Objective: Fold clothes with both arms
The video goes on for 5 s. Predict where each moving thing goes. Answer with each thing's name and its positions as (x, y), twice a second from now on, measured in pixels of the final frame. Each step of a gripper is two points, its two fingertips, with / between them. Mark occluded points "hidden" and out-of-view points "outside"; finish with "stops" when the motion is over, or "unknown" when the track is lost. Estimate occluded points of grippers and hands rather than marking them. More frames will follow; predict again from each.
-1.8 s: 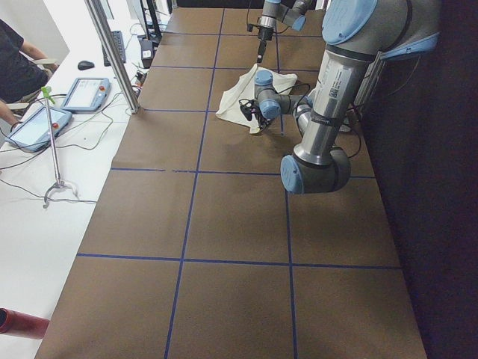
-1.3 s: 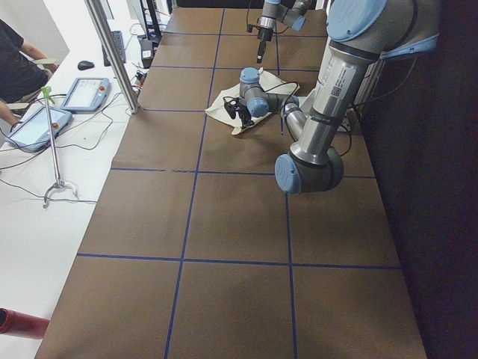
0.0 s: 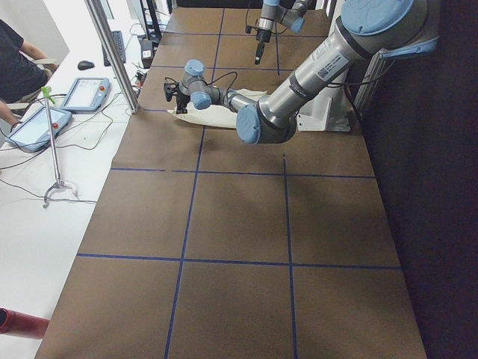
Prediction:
robot's left gripper: (178, 114)/(178, 113) (169, 120)/(167, 112) (179, 116)/(176, 101) (193, 113)/(192, 97) (196, 112)/(195, 97) (196, 113)/(196, 97) (197, 113)/(196, 98) (198, 111)/(198, 96) (200, 110)/(199, 94) (201, 112)/(201, 96) (230, 123)/(226, 108)
robot's right gripper: (256, 65)/(258, 63) (255, 66)/(257, 64) (252, 74)/(254, 69) (250, 89)/(251, 80) (254, 95)/(253, 84) (255, 96)/(254, 85) (255, 96)/(254, 85) (254, 92)/(253, 81) (251, 88)/(250, 77) (244, 85)/(243, 73) (244, 82)/(243, 73)

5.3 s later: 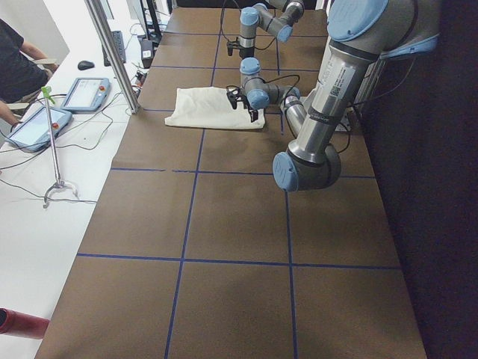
robot's left gripper: (252, 122)/(246, 109) (263, 128)/(257, 118) (264, 132)/(259, 123) (266, 130)/(263, 125) (265, 130)/(262, 125) (263, 131)/(259, 125) (262, 130)/(259, 125) (260, 128)/(260, 128) stops
robot's right gripper: (246, 81)/(244, 72) (246, 80)/(244, 72) (246, 80)/(244, 72) (246, 80)/(244, 72) (246, 80)/(244, 72) (246, 80)/(244, 72) (246, 80)/(244, 72) (246, 80)/(244, 71) (246, 80)/(244, 71) (250, 86)/(254, 78) (252, 93)/(261, 86)

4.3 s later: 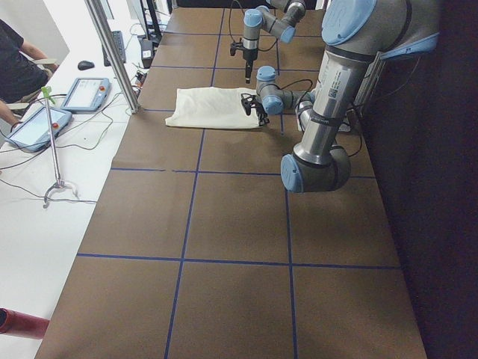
cream cloth garment: (217, 108) (217, 108) (217, 108) (217, 108) (217, 108) (217, 108) (217, 108) (217, 108) (217, 108) (220, 108) (227, 108)
robot's left gripper: (261, 126)/(261, 125) (261, 125)/(261, 125) (261, 125)/(261, 125) (260, 125)/(260, 125) (260, 125)/(260, 124) (260, 125)/(260, 124) (260, 125)/(260, 125) (260, 125)/(260, 125) (260, 125)/(260, 125) (261, 120)/(261, 120) (269, 114)/(269, 114)
robot's right gripper: (248, 83)/(249, 74) (252, 91)/(260, 84) (254, 95)/(263, 88) (255, 97)/(265, 90) (255, 98)/(264, 91) (255, 98)/(264, 91) (255, 99)/(263, 92) (258, 98)/(260, 96) (257, 97)/(258, 97) (257, 96)/(258, 96) (270, 91)/(271, 91)

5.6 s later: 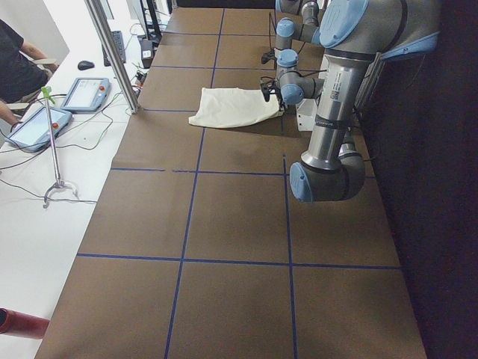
cream cloth garment: (236, 107) (231, 106) (223, 107) (218, 108) (214, 109) (210, 110) (210, 111) (209, 111) (210, 112) (212, 112) (214, 113)
robot's left gripper: (281, 110)/(281, 110) (263, 103)/(263, 103) (225, 102)/(225, 102) (209, 105)/(209, 105) (205, 108)/(205, 107) (197, 118)/(197, 118) (187, 125)/(187, 117) (193, 124)/(192, 108) (207, 121)/(205, 105) (218, 120)/(217, 104) (235, 124)/(234, 108)
robot's right gripper: (278, 92)/(279, 92) (258, 83)/(258, 82) (234, 80)/(234, 79) (214, 84)/(215, 84) (209, 86)/(209, 86) (196, 83)/(204, 79) (192, 78)/(203, 73) (195, 76)/(205, 71) stops

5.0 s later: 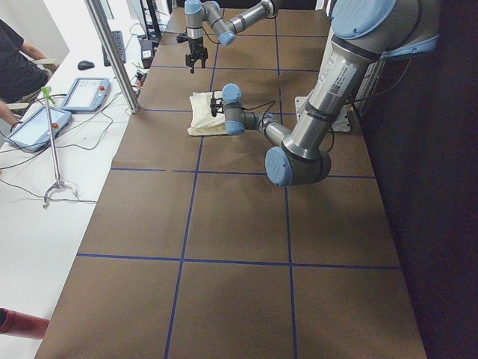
robot's left gripper: (235, 124)/(234, 108) (246, 121)/(244, 105) (236, 127)/(235, 110) (211, 130)/(212, 112) (205, 136)/(206, 118) (204, 136)/(205, 118) (203, 136)/(204, 117) (191, 140)/(194, 121) (149, 177)/(159, 158) (132, 225)/(149, 204) (143, 258)/(162, 234)
robot's right gripper: (193, 74)/(203, 68) (193, 73)/(203, 68) (195, 75)/(205, 70) (211, 94)/(218, 86) (217, 102)/(220, 93) (209, 107)/(211, 96) (202, 109)/(204, 98) (192, 97)/(194, 86) (195, 57)/(194, 48) (212, 21)/(210, 14) (220, 13)/(218, 7)

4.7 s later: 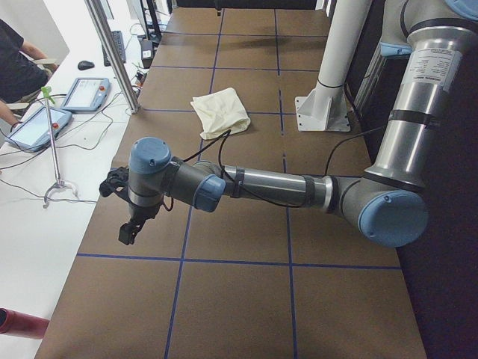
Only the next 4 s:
robot's left gripper: (132, 242)/(151, 219) (154, 270)/(172, 245) (179, 267)/(191, 241) (187, 266)/(198, 240) (187, 265)/(198, 239) (187, 265)/(198, 239) (190, 264)/(195, 237) stops
robot's right gripper: (219, 16)/(217, 10) (222, 13)/(220, 6) (227, 11)/(227, 5) (229, 10)/(230, 5) (231, 7)/(232, 3) stops

